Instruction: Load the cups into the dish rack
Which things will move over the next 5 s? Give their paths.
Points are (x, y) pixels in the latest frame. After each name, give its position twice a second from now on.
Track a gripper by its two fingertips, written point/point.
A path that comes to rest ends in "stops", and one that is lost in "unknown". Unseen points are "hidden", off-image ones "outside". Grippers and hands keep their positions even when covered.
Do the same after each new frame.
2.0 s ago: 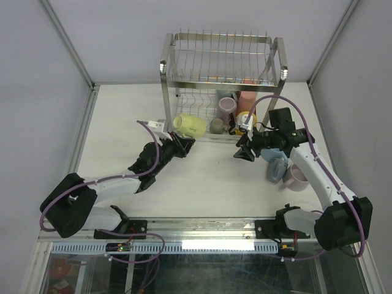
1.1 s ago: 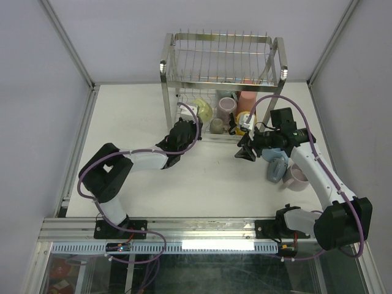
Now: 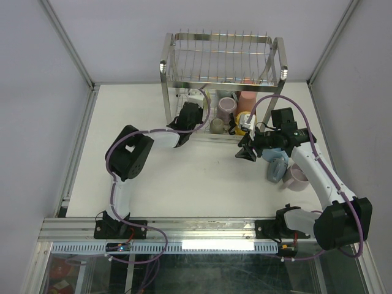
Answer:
robot's left gripper: (199, 109)/(201, 110) (203, 106)/(205, 107) (205, 102)/(207, 103) (206, 94)/(210, 95) (202, 101)/(209, 103) (202, 103)/(209, 106) (199, 116)/(203, 117) (188, 132)/(192, 135) (169, 142)/(183, 150) (168, 146)/(182, 153) (168, 147)/(182, 153)
robot's right gripper: (236, 155)/(238, 146) (235, 155)/(237, 146) (235, 156)/(237, 146) (235, 156)/(237, 146) (235, 156)/(237, 146) (235, 156)/(237, 146) (235, 156)/(237, 147) (235, 157)/(236, 147) (244, 151)/(246, 141) (270, 148)/(276, 140) (281, 144)/(288, 137)

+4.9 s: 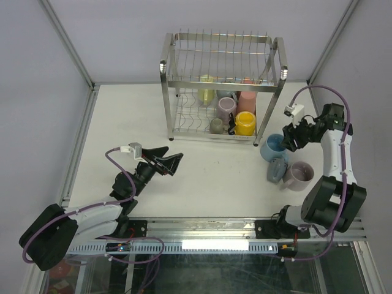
large light blue mug: (274, 148) (274, 148) (275, 147) (277, 147) (280, 146) (285, 142) (289, 137) (282, 140) (274, 140) (260, 134) (247, 129)
robot's left gripper: (168, 147)/(182, 153) (169, 148)/(182, 153) (169, 148)/(182, 153) (169, 147)/(182, 152) (169, 147)/(182, 152) (169, 146)/(181, 151) (173, 148)/(182, 151) (181, 149)/(188, 153) (190, 152)/(195, 156) (203, 157)/(209, 162) (223, 145)/(228, 155)
robot's right gripper: (281, 144)/(287, 137) (283, 140)/(291, 133) (283, 138)/(289, 133) (282, 139)/(285, 137) (286, 137)/(287, 136) (294, 135)/(295, 134) (302, 125)/(304, 125) (292, 131)/(294, 130) (279, 131)/(280, 130) (252, 131)/(252, 130) (248, 118)/(248, 117)

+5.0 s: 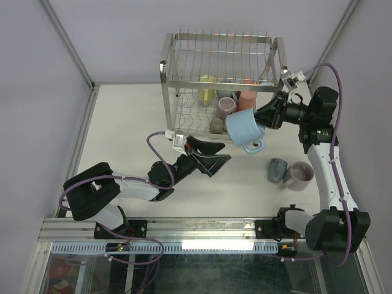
large light blue mug: (246, 129) (246, 123) (246, 122) (247, 121) (248, 121) (248, 121) (244, 122) (233, 126) (217, 132) (200, 135) (192, 135)
robot's left gripper: (225, 144)/(231, 155) (244, 137)/(249, 148) (257, 134)/(261, 142) (256, 133)/(259, 137) (256, 132)/(258, 136) (257, 135)/(258, 136) (251, 136)/(252, 137) (238, 141)/(239, 142) (221, 147)/(222, 149) (202, 151)/(203, 152) (195, 148)/(197, 149)
robot's right gripper: (247, 117)/(247, 116) (247, 107)/(247, 106) (247, 109)/(247, 108) (249, 107)/(249, 106) (249, 107)/(249, 106) (250, 108)/(250, 107) (251, 115)/(252, 106) (250, 122)/(252, 108) (248, 133)/(249, 117) (254, 140)/(255, 127) (253, 136)/(260, 125)

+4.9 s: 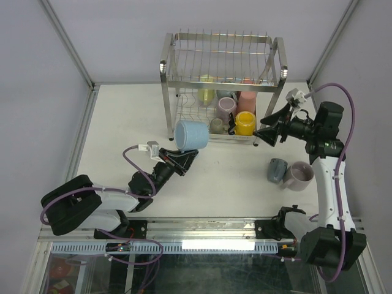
large light blue mug: (192, 136) (197, 127) (204, 121) (202, 110) (202, 107) (204, 105) (206, 104) (207, 105) (205, 107) (204, 109) (207, 108)
robot's left gripper: (195, 149)/(197, 150) (198, 140)/(201, 142) (201, 133)/(204, 134) (199, 123)/(202, 124) (198, 119)/(201, 120) (200, 117)/(203, 118) (201, 115)/(204, 116) (202, 112)/(205, 113) (200, 118)/(203, 119) (197, 121)/(200, 122) (201, 120)/(204, 121)
robot's right gripper: (254, 132)/(260, 120) (254, 143)/(261, 132) stops

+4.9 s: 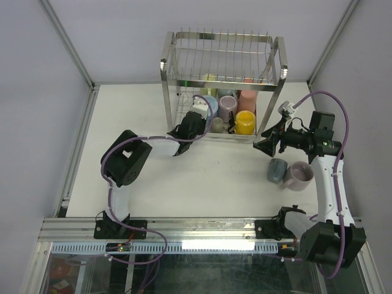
robot's left gripper: (201, 120)/(204, 121) (201, 119)/(205, 120) (200, 115)/(208, 117) (200, 118)/(210, 123) (192, 130)/(204, 138) (179, 142)/(192, 149) (175, 148)/(186, 154) (172, 149)/(183, 156) stops
robot's right gripper: (254, 145)/(261, 134) (254, 145)/(261, 135) (254, 145)/(261, 135) (254, 145)/(261, 135) (253, 147)/(260, 136) (254, 152)/(260, 139) (255, 168)/(259, 144) (255, 175)/(252, 150) (267, 177)/(259, 157) (281, 176)/(272, 161) (283, 171)/(277, 162)

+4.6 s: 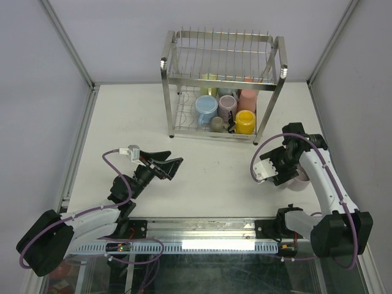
small grey-blue mug: hidden hidden hidden (239, 159) (221, 153) (208, 152) (205, 154) (205, 153) (199, 150) (187, 145) (186, 130)
robot's left gripper: (170, 151)/(182, 157) (171, 152)/(182, 158) (171, 153)/(183, 158) (180, 155)/(185, 155) (199, 151)/(200, 143) (201, 163)/(203, 152) (203, 162)/(205, 152) (208, 158)/(209, 152) (204, 156)/(205, 154) (192, 150)/(192, 149) (191, 135)/(192, 135)
robot's right gripper: (282, 175)/(273, 161) (283, 170)/(277, 163) (278, 167)/(276, 165) (249, 159)/(249, 157) (225, 155)/(226, 152) (215, 156)/(216, 153) (211, 158)/(211, 156) (210, 159)/(210, 157) (208, 164)/(209, 156) (215, 169)/(216, 150) (226, 166)/(229, 146)

